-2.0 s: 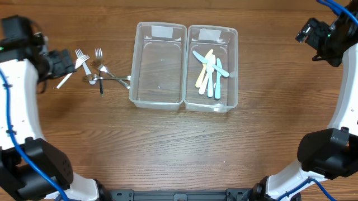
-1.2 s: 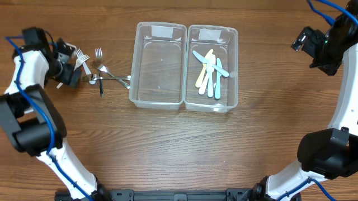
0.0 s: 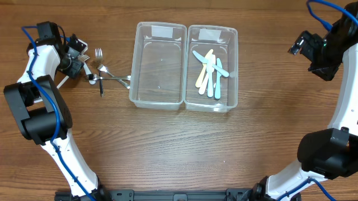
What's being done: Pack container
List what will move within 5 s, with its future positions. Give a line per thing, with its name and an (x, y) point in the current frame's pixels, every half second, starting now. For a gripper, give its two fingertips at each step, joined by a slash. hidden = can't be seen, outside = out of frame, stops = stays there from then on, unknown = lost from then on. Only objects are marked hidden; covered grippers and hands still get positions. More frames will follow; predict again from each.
white plastic fork: (74, 71) (74, 71) (75, 72) (77, 77) (106, 74) (139, 69) (162, 64) (161, 61) stops
robot's left gripper: (67, 65)/(80, 72) (74, 66)/(83, 70) (77, 69)/(82, 71) (78, 76)/(79, 76) (65, 34)/(66, 34) (157, 30)/(157, 30) (156, 51)/(157, 51) (77, 48)/(107, 38) (102, 76)/(118, 60) (108, 75)/(118, 64) (104, 76)/(114, 66)

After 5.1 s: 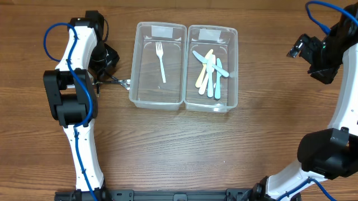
white plastic fork: (161, 61) (161, 61) (161, 61) (161, 61) (164, 60) (169, 59) stops
silver metal fork: (114, 77) (114, 77) (112, 61) (116, 45) (149, 55) (171, 67) (173, 69) stops
slim dark metal fork: (100, 71) (100, 71) (100, 71) (100, 71) hidden (100, 71) (100, 71) (100, 71) (101, 72) (102, 74) (122, 67)
wide-handled metal fork: (106, 82) (106, 82) (102, 88) (98, 95) (95, 97) stops
robot's left gripper: (104, 76)/(114, 66) (109, 72)/(109, 72) (112, 66)/(112, 66) (112, 28)/(112, 28) (140, 43)/(154, 43) (107, 62)/(126, 57) (94, 66)/(112, 58) (94, 61)/(109, 57) (97, 69)/(108, 67) (102, 69)/(102, 69) (97, 41)/(97, 41)

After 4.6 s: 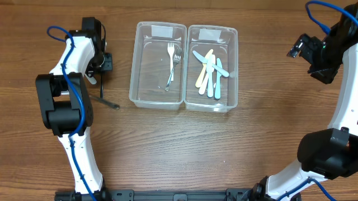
slim dark metal fork: (102, 75) (128, 65) (153, 55) (156, 64) (158, 70) stops
robot's left gripper: (102, 72)/(102, 72) (104, 33)/(104, 33) (154, 42)/(155, 42) (140, 62)/(153, 62) (111, 63)/(135, 56) (94, 82)/(114, 71) (62, 77)/(91, 60) (76, 105)/(96, 83) (83, 111)/(97, 91) (91, 104)/(98, 96) (93, 101)/(94, 101)

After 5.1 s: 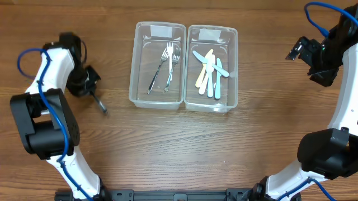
wide-handled metal fork: (92, 93) (131, 39) (146, 64) (153, 74) stops
pale blue plastic fork: hidden (83, 68) (83, 68) (83, 68) (83, 68) (83, 68) (83, 69) (93, 61) (115, 50) (134, 61) (154, 71)
robot's left gripper: (92, 94)/(93, 94) (128, 30)/(129, 30) (139, 57)/(150, 56) (80, 37)/(107, 32) (79, 75)/(93, 68) (74, 70)/(88, 63) (84, 70)/(84, 70) (88, 75)/(89, 74) (141, 39)/(142, 39) (141, 54)/(165, 57) (92, 18)/(129, 18)
robot's right gripper: (287, 59)/(311, 77) (287, 58)/(311, 77) (287, 59)/(311, 77) (287, 59)/(311, 77) (287, 59)/(310, 78) (286, 60)/(310, 79) (286, 62)/(310, 81) (287, 60)/(310, 79) (287, 58)/(311, 76) (290, 48)/(314, 66) (285, 32)/(308, 45)

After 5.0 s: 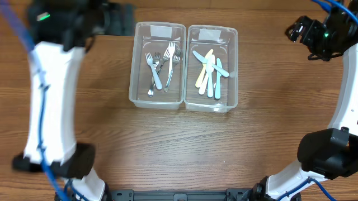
robot's left gripper: (92, 18)/(129, 18) (19, 28)/(72, 20) (11, 39)/(65, 30) (27, 32)/(77, 25) (38, 27)/(85, 22) (42, 26)/(88, 21) stops
robot's right gripper: (285, 32)/(308, 45) outside outside outside outside (280, 20)/(326, 2) (248, 108)/(281, 96) (236, 128)/(263, 118) (233, 126)/(260, 116) (235, 125)/(263, 114) (235, 125)/(263, 114)

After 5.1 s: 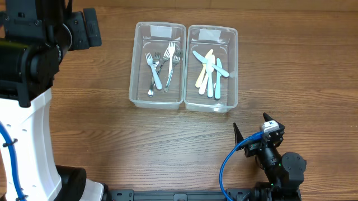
robot's left gripper: (44, 26)/(89, 21) (44, 26)/(89, 21) (31, 4)/outside (38, 59)/(78, 49) (51, 117)/(86, 106) (59, 123)/(91, 113) (66, 127)/(96, 117) stops
robot's right gripper: (235, 125)/(263, 114) (235, 125)/(263, 114) (235, 125)/(263, 114) (235, 125)/(263, 115) (235, 125)/(263, 115) (235, 125)/(263, 115) (235, 125)/(263, 115) (235, 125)/(263, 115) (235, 125)/(263, 115) (235, 125)/(263, 115) (238, 119)/(268, 109)

